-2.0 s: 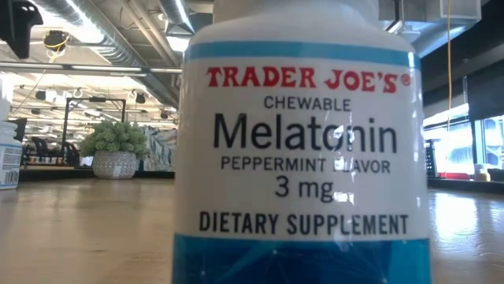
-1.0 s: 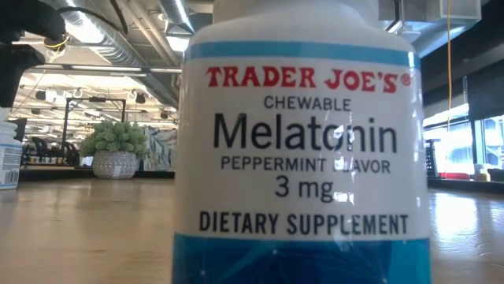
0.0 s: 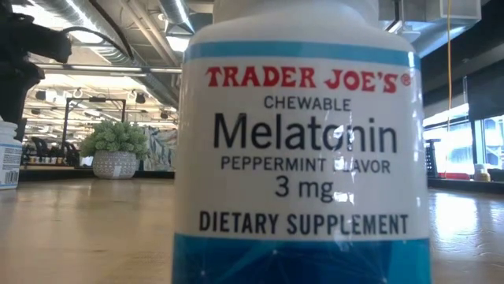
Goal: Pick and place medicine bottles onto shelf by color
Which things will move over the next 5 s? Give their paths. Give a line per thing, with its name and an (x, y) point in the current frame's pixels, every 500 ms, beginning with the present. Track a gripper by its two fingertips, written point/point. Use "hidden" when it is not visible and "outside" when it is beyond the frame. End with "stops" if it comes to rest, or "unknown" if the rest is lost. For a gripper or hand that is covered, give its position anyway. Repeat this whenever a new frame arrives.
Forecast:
white bottle with pale blue-trimmed label: (2, 155) (2, 155) (2, 155) (3, 155) (1, 142) (34, 84) (104, 29) (168, 9) hidden hidden hidden
robot's left gripper: (14, 126)/outside (7, 134)/outside (4, 138)/outside outside outside (22, 82)/(5, 72) (103, 21)/(95, 7) (174, 8)/outside (223, 46)/(223, 40) (246, 79)/(247, 75) (259, 87)/(260, 82)
robot's right gripper: outside/(269, 24) outside/(269, 24) outside/(269, 24) outside/(269, 24) outside/(266, 27) outside/(253, 26) outside outside (308, 1)/(318, 6) (310, 14)/(317, 20) (311, 14)/(317, 21)

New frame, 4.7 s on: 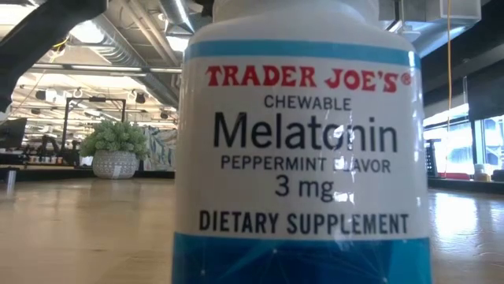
robot's left gripper: (247, 90)/(248, 86) (270, 81)/(270, 78) (288, 100)/(291, 98) (290, 123)/(294, 122) (292, 126)/(296, 125) (289, 127)/(293, 126) (289, 127)/(293, 126) (289, 127)/(293, 126) (288, 127)/(291, 126) (287, 130)/(291, 129) (286, 130)/(289, 130)
robot's right gripper: (311, 15)/(317, 21) (317, 7)/(323, 14) outside outside outside/(327, 8) (330, 6)/(331, 16) (332, 37)/(335, 42) (329, 37)/(332, 42) stops

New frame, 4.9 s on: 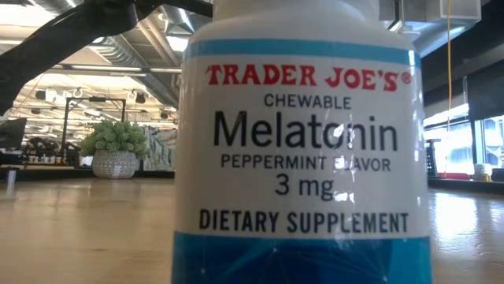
robot's left gripper: (286, 130)/(289, 130) (285, 130)/(288, 130) (285, 130)/(288, 130) (284, 127)/(287, 128) (252, 115)/(252, 113) (253, 119)/(254, 118) (258, 138)/(258, 138) (269, 135)/(269, 135) (273, 135)/(273, 135) (262, 143)/(262, 143) (273, 150)/(273, 150)
robot's right gripper: (327, 36)/(330, 41) (327, 36)/(330, 41) (327, 36)/(330, 41) (327, 36)/(329, 41) (326, 36)/(329, 41) (321, 33)/(324, 39) (321, 33)/(324, 38) (314, 29)/(317, 35) (313, 22)/(315, 31) (312, 21)/(314, 30) (307, 18)/(309, 27)

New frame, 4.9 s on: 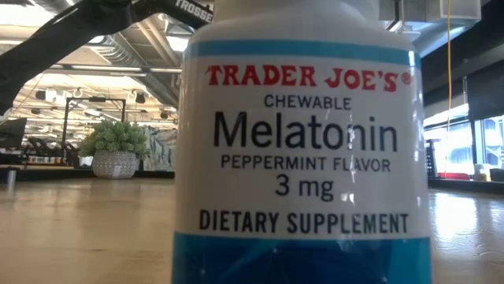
robot's left gripper: (270, 151)/(270, 151) (270, 151)/(270, 151) (270, 150)/(270, 150) (278, 148)/(278, 148) (284, 147)/(284, 147) (292, 144)/(292, 144) (275, 148)/(275, 148) (252, 112)/(252, 112) (211, 49)/(211, 49) (120, 0)/(120, 0) outside
robot's right gripper: (308, 18)/(310, 27) (306, 16)/(308, 26) (303, 14)/(305, 24) (302, 14)/(305, 23) (301, 13)/(304, 23) (300, 12)/(302, 22) (300, 10)/(302, 20) outside outside outside outside

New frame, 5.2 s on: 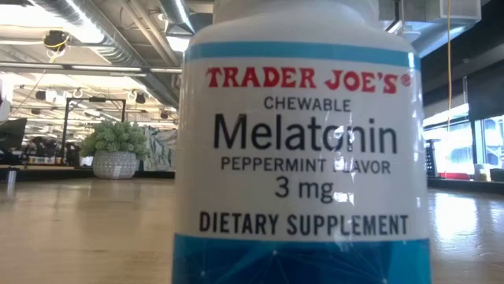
Trader Joe's melatonin bottle: (302, 150) (302, 150) (302, 150) (302, 150) (302, 150) (302, 150) (302, 150) (305, 149) (287, 148) (251, 147) (201, 138)
robot's right gripper: outside outside outside outside outside (288, 13)/(251, 88) (294, 48)/(251, 110) (295, 43)/(244, 110) (267, 87)/(224, 132) (190, 118)/(197, 154) (155, 114)/(182, 143)

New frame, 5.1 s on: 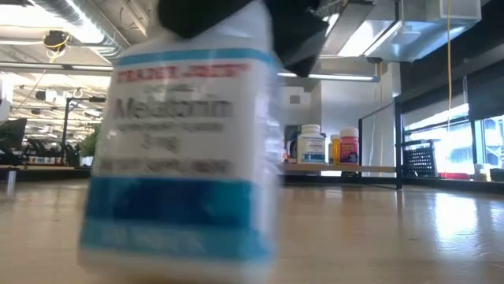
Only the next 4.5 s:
Trader Joe's melatonin bottle: (189, 136) (211, 106) (233, 77) (247, 91) (253, 116) (259, 138) (261, 147) stops
robot's left gripper: outside outside (43, 7)/(43, 7) (94, 13)/(94, 13) (106, 23)/(106, 23) (108, 25)/(108, 25) (112, 23)/(112, 23) stops
robot's right gripper: (146, 106)/(175, 136) (198, 57)/(212, 79) (219, 51)/(223, 60) (242, 85)/(241, 85) (251, 108)/(250, 108) (253, 129)/(252, 128) (258, 138)/(256, 135) (258, 141)/(256, 138) (258, 141)/(256, 138) (256, 137)/(254, 134)

